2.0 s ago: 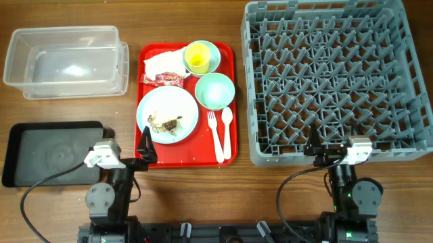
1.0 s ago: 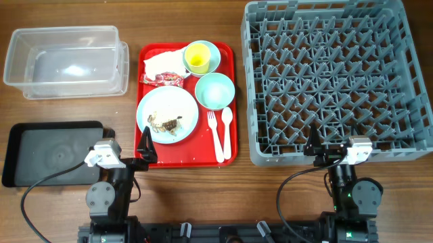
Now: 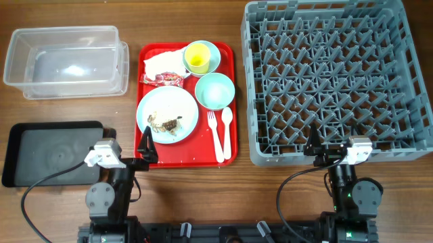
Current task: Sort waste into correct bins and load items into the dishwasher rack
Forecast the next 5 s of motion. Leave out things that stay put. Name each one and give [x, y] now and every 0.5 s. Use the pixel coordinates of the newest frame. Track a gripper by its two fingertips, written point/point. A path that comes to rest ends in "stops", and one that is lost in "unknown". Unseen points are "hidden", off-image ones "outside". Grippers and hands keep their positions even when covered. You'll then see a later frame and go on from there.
robot's left gripper: [114, 129]/[147, 127] [126, 120]/[151, 123] [140, 82]/[169, 72] [126, 61]/[158, 45] [147, 63]/[164, 48] [156, 71]/[164, 58] [166, 74]/[175, 61] [168, 78]/[175, 66] [166, 70]/[174, 56] stops

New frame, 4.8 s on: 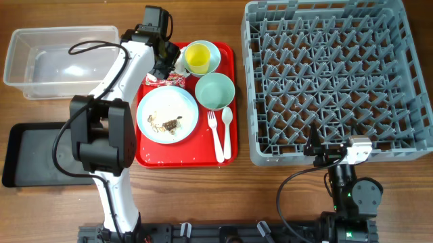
large white napkin: [166, 64] [165, 63] [165, 62] [134, 47] [50, 68] [48, 66] [48, 66] [48, 66] [48, 66] [48, 66] hidden
small crumpled white napkin: [173, 69] [173, 69] [173, 69] [173, 69] [173, 69] [173, 69] [173, 69] [173, 69] [173, 69] [166, 61] hidden
robot's left gripper: [166, 70]/[173, 58] [168, 73]/[173, 64] [169, 67]/[169, 67] [137, 38]/[137, 38] [62, 60]/[64, 34] [124, 48]/[140, 27] [150, 68]/[172, 56] [156, 67]/[178, 64] [160, 70]/[179, 68] [167, 64]/[167, 64] [101, 41]/[102, 40]

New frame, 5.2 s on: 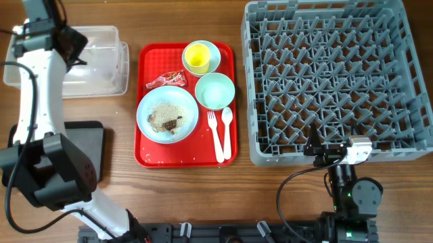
red snack wrapper: [166, 80] [166, 80] [166, 80] [166, 80] [165, 74] [160, 61] [122, 65] [85, 70] [62, 73] stops
robot's left gripper: [67, 57]/[77, 42] [116, 56]/[142, 39] [147, 70]/[172, 70] [151, 77]/[176, 80] [163, 78]/[165, 78] [155, 59]/[155, 59] [74, 32]/[74, 32] [44, 70]/[39, 35] [66, 66]/[78, 31] [154, 104]/[178, 92] [188, 118]/[209, 118]

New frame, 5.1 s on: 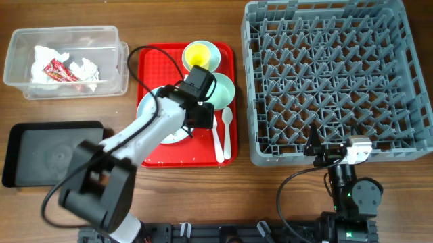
light blue plate: [167, 115] [167, 115] [167, 115] [167, 116] [166, 117] [166, 117] [166, 116] [160, 113] [153, 111] [147, 108] [101, 108]
rice and brown food scraps: [166, 121] hidden hidden [165, 123] [165, 124] [164, 124] hidden hidden hidden [133, 120] [87, 122]
robot's left gripper: [188, 118]/[208, 120] [188, 122]/[201, 124] [194, 125]/[197, 125] [195, 122]/[195, 122] [195, 119]/[195, 119] [193, 116]/[193, 116] [192, 113]/[192, 113] [193, 114]/[193, 114] [189, 116]/[189, 116] [179, 112]/[179, 112] [137, 97]/[137, 97]

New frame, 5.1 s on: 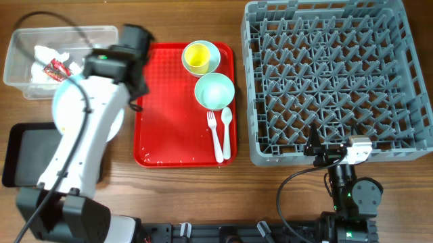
light blue plate: [88, 108] [58, 127] [42, 130] [41, 126] [44, 118] [46, 119] [70, 115] [93, 112] [135, 112] [167, 126] [171, 130]
rice and brown food scraps: [74, 123] [62, 140] [58, 159] [57, 161] [58, 165] [58, 162] stops
robot's left gripper: [116, 94]/[117, 94] [72, 94]/[72, 94] [41, 101]/[41, 101] [31, 98]/[31, 98] [30, 93]/[30, 93] [27, 98]/[27, 98] [15, 106]/[15, 106] [35, 106]/[35, 106] [140, 95]/[140, 95] [188, 106]/[189, 106] [185, 117]/[199, 114]

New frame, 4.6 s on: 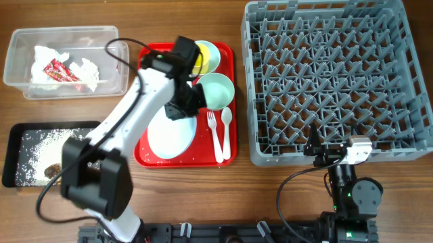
robot's left gripper: [195, 113]/[195, 113] [183, 115]/[197, 111] [68, 102]/[92, 72] [51, 112]/[72, 78] stops
robot's right gripper: [314, 123]/[351, 122] [314, 123]/[351, 122] [315, 120]/[353, 118] [354, 132]/[400, 116] [292, 15]/outside [193, 53]/[221, 54] [175, 131]/[207, 118] [162, 134]/[187, 119] [182, 129]/[198, 118] [190, 122]/[205, 114] [192, 127]/[204, 120]

